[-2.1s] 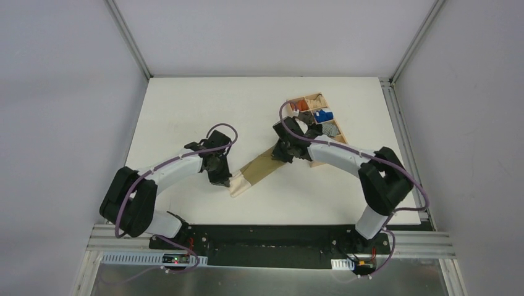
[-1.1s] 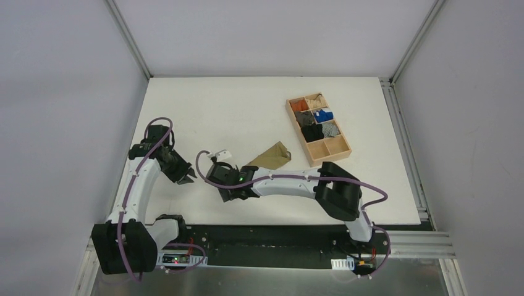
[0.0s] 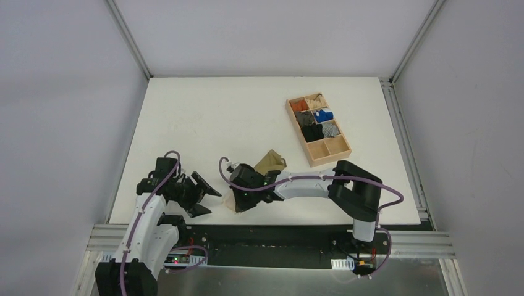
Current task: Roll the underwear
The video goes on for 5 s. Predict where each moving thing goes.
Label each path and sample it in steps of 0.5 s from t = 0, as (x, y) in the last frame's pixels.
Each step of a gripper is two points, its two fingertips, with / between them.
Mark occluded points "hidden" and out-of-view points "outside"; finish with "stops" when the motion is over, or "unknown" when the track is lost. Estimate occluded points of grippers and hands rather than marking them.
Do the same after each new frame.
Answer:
robot's left gripper: (210, 210)/(220, 194) (214, 210)/(223, 200) (209, 191)/(217, 181) (208, 194)/(217, 185) (207, 195)/(216, 185) (206, 195)/(216, 185) (207, 196)/(216, 186) (207, 196)/(216, 186) (210, 203)/(219, 192) (216, 208)/(227, 195) (217, 210)/(232, 197)

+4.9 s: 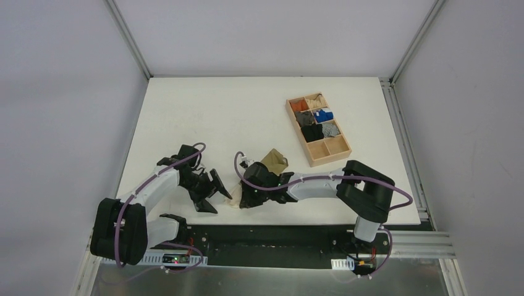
robot's left gripper: (217, 210)/(231, 197) (221, 208)/(235, 196) (224, 207)/(235, 194) (228, 204)/(233, 196) (230, 198)/(231, 197) (230, 198)/(230, 198) (230, 198)/(230, 197) (227, 201)/(231, 196) (227, 197)/(233, 188) (214, 191)/(220, 181) (210, 193)/(216, 184)
robot's right gripper: (240, 206)/(240, 206) (238, 204)/(238, 204) (238, 204)/(238, 204) (238, 204)/(238, 204) (235, 204)/(246, 202) (220, 210)/(233, 199) (229, 208)/(235, 203) (237, 203)/(237, 203) (240, 204)/(241, 204) (223, 210)/(233, 203) (236, 208)/(236, 207)

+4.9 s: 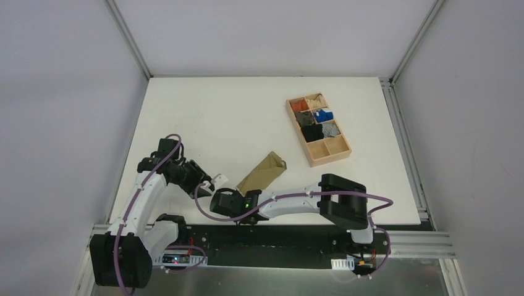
robot's left gripper: (210, 193)/(216, 184) (211, 205)/(220, 191) (216, 218)/(229, 199) (222, 216)/(232, 198) (227, 207)/(232, 197) (228, 201)/(229, 200) stops
robot's right gripper: (234, 209)/(236, 207) (236, 207)/(236, 207) (236, 206)/(236, 206) (236, 205)/(236, 205) (235, 205)/(235, 205) (233, 205)/(243, 203) (218, 212)/(234, 200) (227, 215)/(236, 204) (232, 203)/(232, 203) (228, 208)/(237, 200) (225, 212)/(235, 203)

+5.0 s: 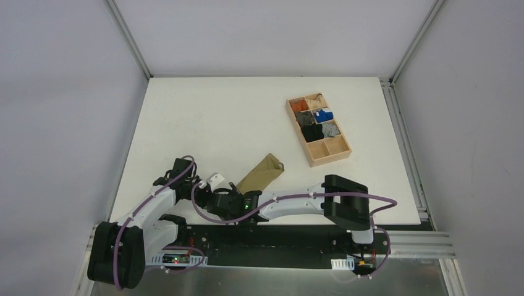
robot's left gripper: (227, 202)/(227, 201) (227, 202)/(227, 201) (227, 200)/(227, 198) (223, 197)/(230, 183) (221, 199)/(227, 188) (223, 203)/(226, 196) (223, 200)/(225, 196) (224, 200)/(225, 198) (226, 201)/(226, 200) stops
robot's right gripper: (224, 212)/(234, 203) (229, 208)/(232, 206) (230, 206)/(230, 206) (230, 211)/(230, 211) (228, 208)/(228, 208) (229, 209)/(229, 209) (229, 209)/(229, 209) (229, 209)/(229, 209) (223, 205)/(235, 208) (233, 204)/(247, 204) (230, 208)/(230, 208)

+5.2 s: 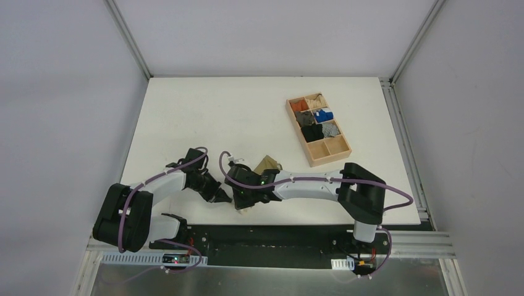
robot's left gripper: (229, 200)/(230, 200) (226, 200)/(228, 197) (223, 198)/(228, 191) (220, 208)/(226, 200) (224, 206)/(229, 200) (229, 204)/(229, 203) (229, 204)/(230, 203) (229, 204)/(230, 203) (229, 203)/(230, 203) (226, 201)/(229, 197) (220, 204)/(231, 190)
robot's right gripper: (236, 206)/(236, 206) (243, 203)/(243, 203) (240, 203)/(240, 203) (239, 203)/(239, 203) (239, 203)/(239, 203) (242, 202)/(250, 200) (236, 205)/(240, 203) (236, 210)/(243, 207) (235, 213)/(241, 209) (238, 209)/(238, 209) (237, 212)/(237, 212)

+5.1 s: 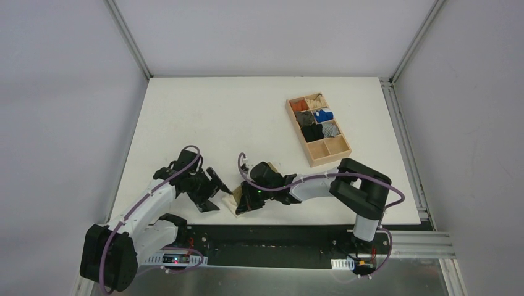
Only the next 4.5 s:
robot's left gripper: (219, 207)/(231, 193) (219, 209)/(230, 200) (225, 205)/(225, 204) (225, 206)/(225, 206) (225, 206)/(225, 206) (225, 206)/(225, 206) (223, 204)/(227, 199) (221, 203)/(228, 195) (224, 205)/(228, 201) (227, 204)/(229, 202)

